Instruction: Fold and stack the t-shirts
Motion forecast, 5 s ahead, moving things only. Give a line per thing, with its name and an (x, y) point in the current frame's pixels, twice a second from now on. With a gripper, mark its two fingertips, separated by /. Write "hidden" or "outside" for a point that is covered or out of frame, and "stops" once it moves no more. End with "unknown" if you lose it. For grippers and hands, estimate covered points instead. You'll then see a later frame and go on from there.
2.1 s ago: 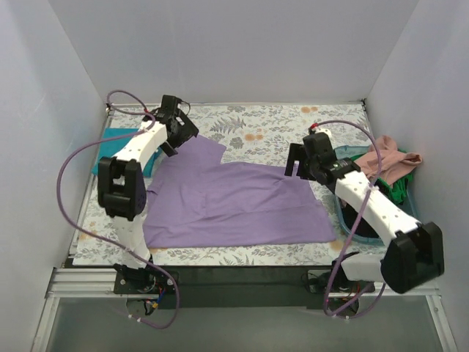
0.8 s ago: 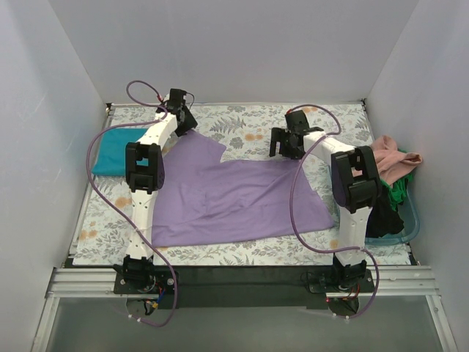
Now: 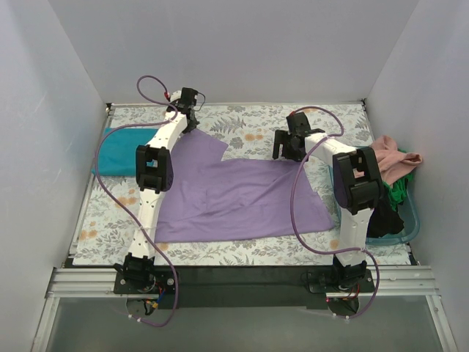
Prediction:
purple t-shirt: (230, 195) (230, 195) (230, 195) (230, 195) (230, 195) (230, 195) (230, 196) (231, 197) (234, 201) (234, 206) (234, 208)
robot's left gripper: (189, 132)/(191, 132) (194, 135)/(195, 135) (192, 131)/(193, 131) (189, 124)/(200, 118) (191, 125)/(204, 120) (192, 129)/(201, 126) (194, 131)/(196, 130) (183, 141)/(184, 140) (174, 164)/(176, 164) (169, 179)/(170, 178) (165, 194)/(166, 193)
robot's right gripper: (276, 158)/(295, 160) (287, 158)/(287, 158) (288, 158)/(288, 158) (289, 160)/(289, 160) (289, 162)/(289, 162) (289, 165)/(289, 165) (288, 166)/(288, 166) (285, 161)/(285, 161) (292, 167)/(292, 167) (297, 168)/(297, 168) (301, 173)/(301, 173)

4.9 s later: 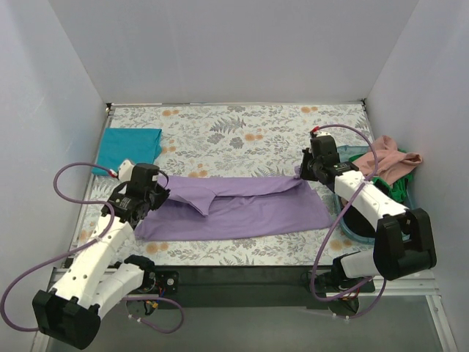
robot's left gripper: (165, 193)/(166, 192) (164, 211)/(166, 208) (153, 219)/(168, 196) (166, 208)/(184, 188) (169, 213)/(186, 194) (170, 211)/(186, 192) (168, 212)/(184, 192) (166, 213)/(182, 194) stops
robot's right gripper: (301, 173)/(301, 173) (305, 180)/(305, 180) (307, 184)/(323, 186) (239, 207)/(259, 200) (206, 216)/(218, 212) (202, 217)/(207, 216) (210, 216)/(210, 216) (223, 218)/(237, 216) (292, 195)/(307, 202) (305, 196)/(308, 197) (302, 186)/(309, 191)

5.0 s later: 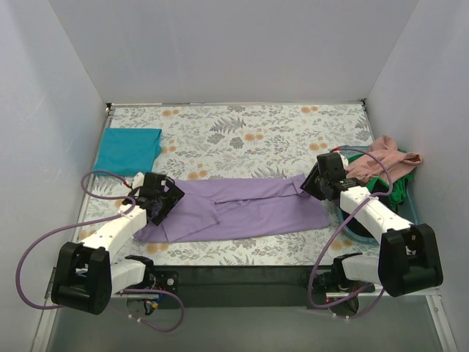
robot's left gripper: (164, 215)/(181, 196) (164, 215)/(180, 195) (164, 215)/(180, 195) (161, 215)/(177, 194) (160, 214)/(176, 194) (161, 214)/(176, 194) (160, 213)/(176, 193) (159, 213)/(175, 192) stops
robot's right gripper: (302, 186)/(309, 191) (308, 195)/(311, 197) (314, 186)/(314, 186) (324, 191)/(324, 191) (311, 191)/(320, 194) (281, 179)/(303, 179) (294, 183)/(315, 180) (317, 179)/(324, 178) (323, 177)/(323, 177) (309, 170)/(309, 170) (313, 179)/(313, 179)

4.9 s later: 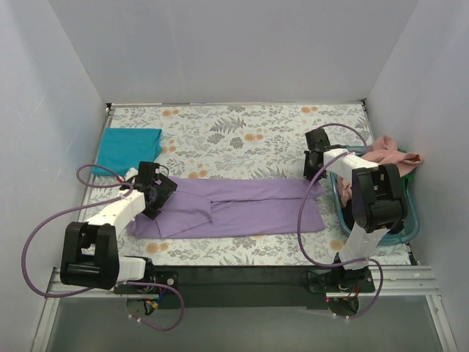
purple t-shirt: (228, 208) (227, 207) (228, 206) (233, 201) (239, 195) (239, 188) (237, 181) stops
robot's left gripper: (158, 212)/(173, 191) (157, 211)/(171, 190) (159, 211)/(173, 189) (176, 191)/(193, 173) (208, 147)/(226, 134) (224, 127)/(241, 115) (231, 122)/(244, 108) (218, 138)/(236, 124) (201, 251)/(222, 238) (207, 260)/(221, 251) (213, 259)/(214, 258)
robot's right gripper: (311, 179)/(311, 179) (320, 178)/(320, 178) (294, 179)/(294, 179) (290, 202)/(290, 202) (267, 233)/(267, 233) (240, 252)/(241, 251) (229, 237)/(237, 233) (246, 240)/(266, 232) (265, 252)/(280, 245) (266, 251)/(275, 244) (266, 252)/(266, 252)

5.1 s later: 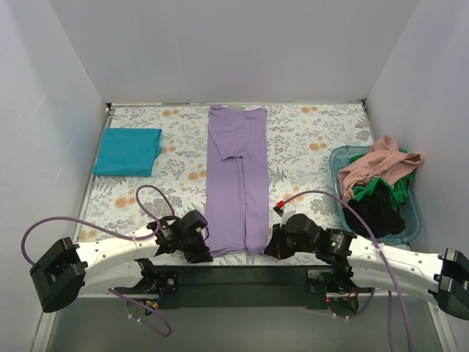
purple t-shirt: (237, 182) (237, 183) (237, 175) (237, 164) (237, 159) stops
robot's left gripper: (211, 259)/(212, 259) (209, 258)/(210, 257) (216, 226)/(217, 225) (215, 186)/(216, 185) (215, 167)/(216, 166) (213, 165)/(214, 164) (203, 161)/(224, 149) (186, 197)/(207, 182) (184, 206)/(204, 190) (185, 208)/(205, 192) (199, 207)/(211, 197)
robot's right gripper: (265, 251)/(265, 251) (268, 253)/(268, 253) (265, 225)/(265, 225) (262, 190)/(262, 190) (260, 170)/(260, 170) (258, 165)/(258, 165) (250, 158)/(267, 160) (234, 173)/(251, 170) (230, 166)/(247, 165) (238, 147)/(255, 146) (264, 201)/(279, 200)

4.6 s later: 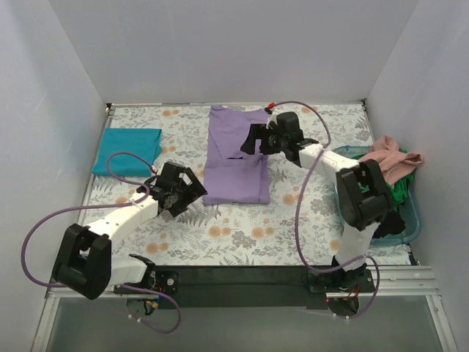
purple t-shirt: (237, 157) (237, 157) (237, 157) (238, 175) (239, 188) (241, 181) (244, 173) (245, 167) (243, 164) stops
robot's left gripper: (186, 208)/(206, 192) (201, 206)/(210, 198) (209, 199)/(210, 198) (203, 212)/(204, 211) (204, 234)/(205, 233) (209, 202)/(210, 201) (213, 166)/(214, 165) (212, 145)/(214, 145) (211, 140)/(212, 139) (202, 142)/(220, 128) (201, 162)/(220, 151)
robot's right gripper: (241, 148)/(258, 147) (265, 207)/(278, 206) (260, 201)/(267, 201) (270, 217)/(270, 217) (266, 240)/(266, 240) (271, 212)/(271, 212) (281, 178)/(281, 178) (280, 153)/(280, 153) (275, 143)/(275, 143) (268, 135)/(282, 136) (270, 166)/(288, 165)

